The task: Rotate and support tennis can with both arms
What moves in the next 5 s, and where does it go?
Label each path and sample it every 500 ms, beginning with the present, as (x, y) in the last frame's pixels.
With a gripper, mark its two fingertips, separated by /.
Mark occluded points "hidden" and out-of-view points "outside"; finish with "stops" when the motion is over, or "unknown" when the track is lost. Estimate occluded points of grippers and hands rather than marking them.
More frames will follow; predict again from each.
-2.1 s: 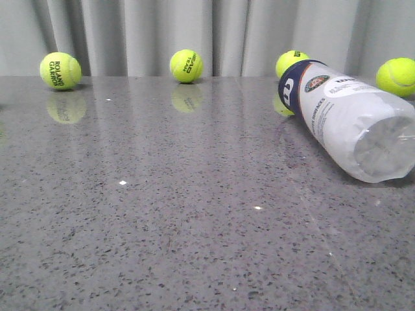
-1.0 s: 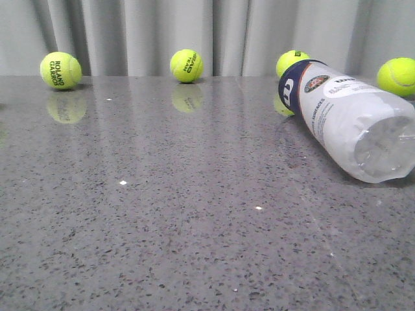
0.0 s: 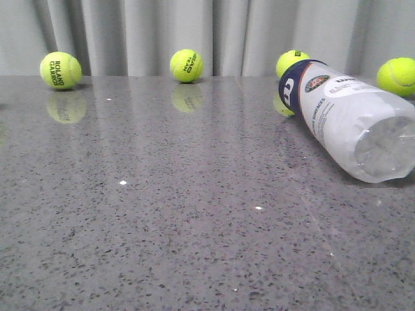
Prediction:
white and navy tennis can: (347, 121) (347, 121) (347, 121) (347, 121) (344, 111) (339, 95) (334, 79) (272, 74) (214, 89) (189, 100) (188, 101)
robot's right gripper: outside outside outside (386, 42)/outside (341, 114)/(390, 128) (334, 130)/(377, 142) (312, 86)/(345, 92) (218, 67)/(223, 50) (195, 127)/(194, 103) (190, 141)/(190, 114) (189, 132)/(189, 102)

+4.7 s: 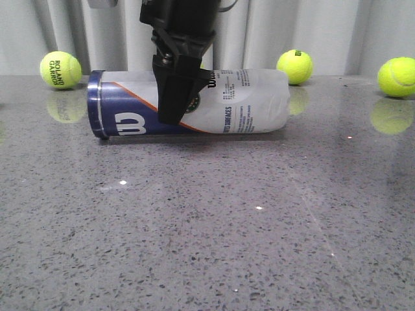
robot's left gripper: outside outside outside outside outside outside outside outside outside outside/(14, 7) (57, 59)/(93, 26)
robot's right gripper: (189, 141)/(189, 111) (199, 116)/(198, 86) (215, 51)/(248, 41) (313, 69)/(330, 67) outside outside outside outside stops

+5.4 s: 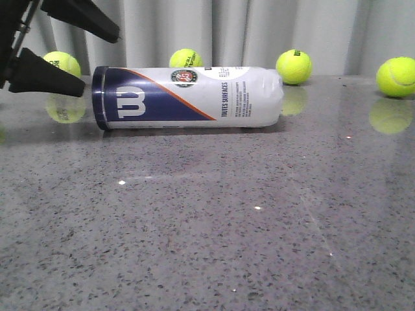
white and navy tennis can: (188, 98) (187, 100) (192, 94) (194, 84) (178, 45) (142, 8) (109, 28) (97, 38) (96, 42) (101, 44) (112, 43)
robot's left gripper: (104, 94)/(135, 61) (151, 115)/(178, 80) (167, 108)/(186, 76) (183, 84)/(186, 78) outside outside outside outside outside outside outside

